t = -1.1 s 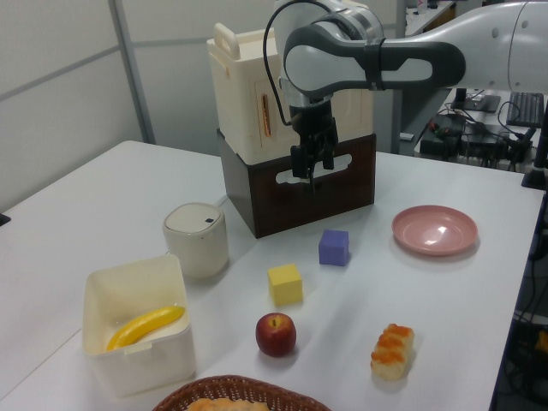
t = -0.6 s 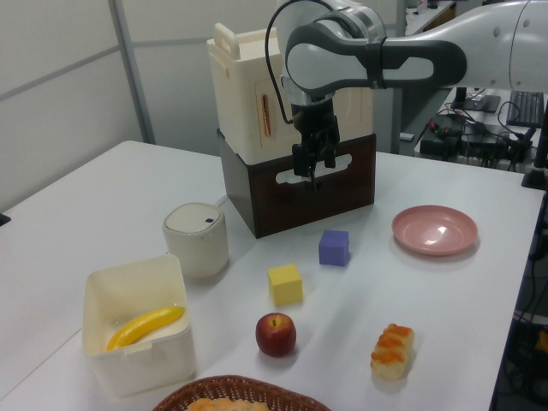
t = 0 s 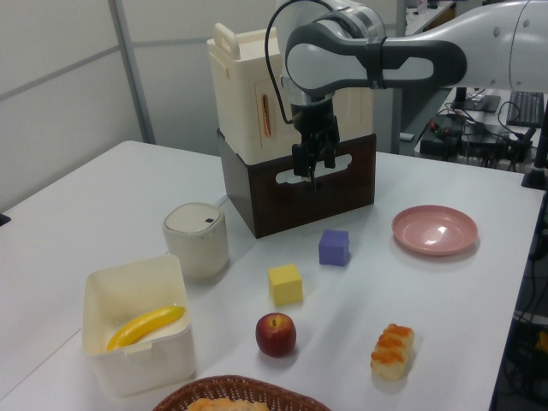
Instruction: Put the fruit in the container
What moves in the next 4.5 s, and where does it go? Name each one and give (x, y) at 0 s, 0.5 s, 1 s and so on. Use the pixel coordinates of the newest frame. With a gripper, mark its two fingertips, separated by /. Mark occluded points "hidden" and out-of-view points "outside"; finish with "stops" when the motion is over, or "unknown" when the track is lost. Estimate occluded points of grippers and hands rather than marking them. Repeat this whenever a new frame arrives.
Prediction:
red apple: (276, 335) (276, 335) (276, 335) (276, 335) (276, 335) (276, 336) (265, 313) (224, 266) (161, 270) (162, 332)
gripper: (330, 168)/(312, 190) (322, 178)/(305, 201) (301, 227)/(288, 252) (293, 278)/(284, 307) (288, 305)/(281, 336) (280, 318)/(273, 348) (271, 302)/(263, 329) (235, 253)/(213, 273) (178, 259)/(143, 272) (196, 267)/(158, 285)

